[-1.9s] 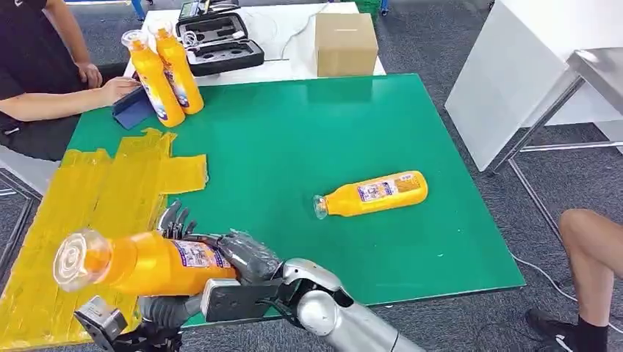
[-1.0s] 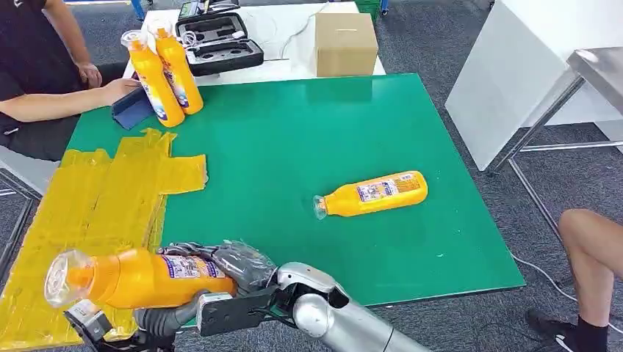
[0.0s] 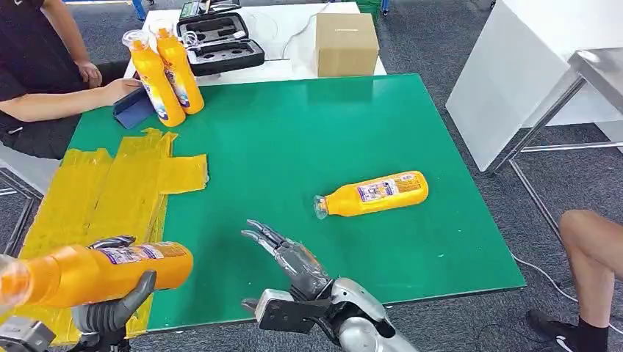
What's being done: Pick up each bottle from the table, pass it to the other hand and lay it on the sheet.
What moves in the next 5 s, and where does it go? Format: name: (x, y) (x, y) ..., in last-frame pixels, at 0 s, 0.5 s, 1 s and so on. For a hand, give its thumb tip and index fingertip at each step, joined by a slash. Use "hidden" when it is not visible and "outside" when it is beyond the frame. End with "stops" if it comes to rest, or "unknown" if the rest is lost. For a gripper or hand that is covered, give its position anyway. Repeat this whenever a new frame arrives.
orange juice bottle: (95, 274) (107, 229) (105, 215) (121, 218) (133, 221) (138, 226) (144, 231) (130, 224) (58, 192) (46, 147) (112, 105)
left robot hand: (151, 273)/(95, 245) (122, 253)/(103, 209) (113, 227)/(113, 190) (126, 232)/(135, 193) (139, 235)/(153, 195) (146, 231)/(156, 192) (126, 210)/(124, 162) (92, 168)/(67, 104) (99, 152)/(87, 81) (107, 139)/(104, 64) (112, 134)/(110, 61)
right robot hand: (243, 303)/(242, 232) (283, 278)/(265, 221) (292, 266)/(271, 211) (291, 268)/(268, 212) (291, 267)/(266, 212) (288, 263)/(265, 209) (284, 260)/(264, 205) (288, 247)/(270, 194) (321, 193)/(311, 143) (341, 168)/(331, 119) (357, 173)/(341, 124)
human hand on the left: (134, 88)/(141, 83) (135, 88)/(142, 84) (134, 88)/(141, 84) (97, 108)/(104, 111) (78, 136)/(72, 153) (87, 176)/(55, 209) (57, 168)/(60, 178) (75, 172)/(72, 187) (62, 165)/(53, 200) (66, 141)/(64, 173) (104, 103)/(118, 114)

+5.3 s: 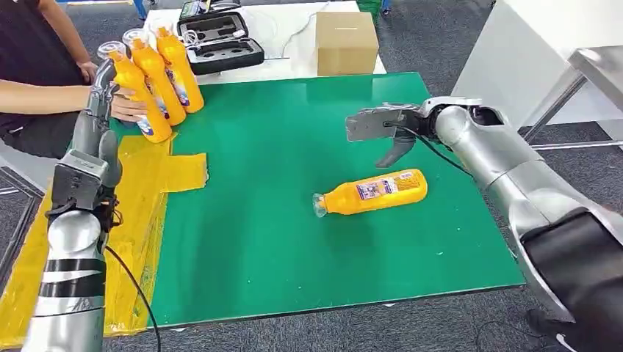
orange juice bottle: (375, 193) (375, 193) (375, 193) (375, 193) (375, 193) (365, 213) (365, 212) (358, 198) (325, 153) (293, 108) (255, 117)
left robot hand: (111, 132)/(111, 61) (115, 132)/(117, 64) (117, 133)/(120, 65) (117, 133)/(120, 65) (131, 125)/(136, 59) (145, 121)/(150, 55) (147, 118)/(152, 54) (150, 124)/(156, 62) (156, 155)/(160, 102) (161, 185)/(164, 141) (169, 189)/(165, 140)
right robot hand: (378, 165)/(362, 119) (405, 179)/(378, 139) (410, 184)/(382, 143) (411, 185)/(384, 143) (403, 204)/(385, 160) (383, 236)/(364, 192) (382, 235)/(365, 192) (372, 220)/(364, 183) (334, 181)/(332, 138) (296, 143)/(301, 93) (260, 154)/(266, 102)
human hand on the left: (131, 91)/(145, 104) (103, 70)/(107, 62) (117, 89)/(125, 86) stops

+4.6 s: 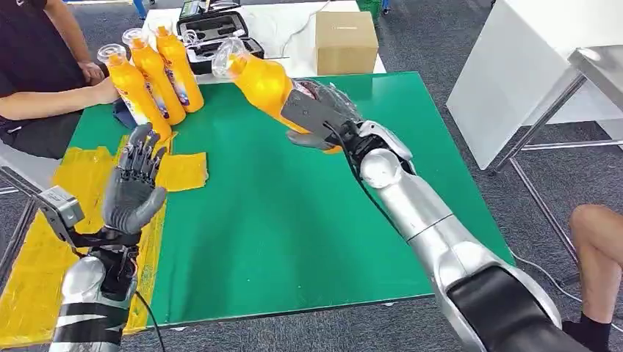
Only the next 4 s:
orange juice bottle: (286, 99) (247, 121) (208, 143) (168, 168) (136, 198) (147, 204) (144, 209) (137, 208) (112, 196)
left robot hand: (163, 192)/(165, 149) (171, 188)/(165, 138) (179, 185)/(165, 128) (176, 193)/(160, 124) (160, 218)/(161, 154) (156, 226)/(166, 165) (159, 229)/(136, 178) (158, 227)/(127, 177) (147, 208)/(102, 169)
right robot hand: (288, 135)/(295, 84) (253, 159)/(259, 106) (219, 182)/(224, 129) (183, 207)/(188, 152) (163, 229)/(162, 175) (173, 234)/(169, 181) (173, 238)/(167, 189) (171, 235)/(168, 182) (167, 207)/(172, 146)

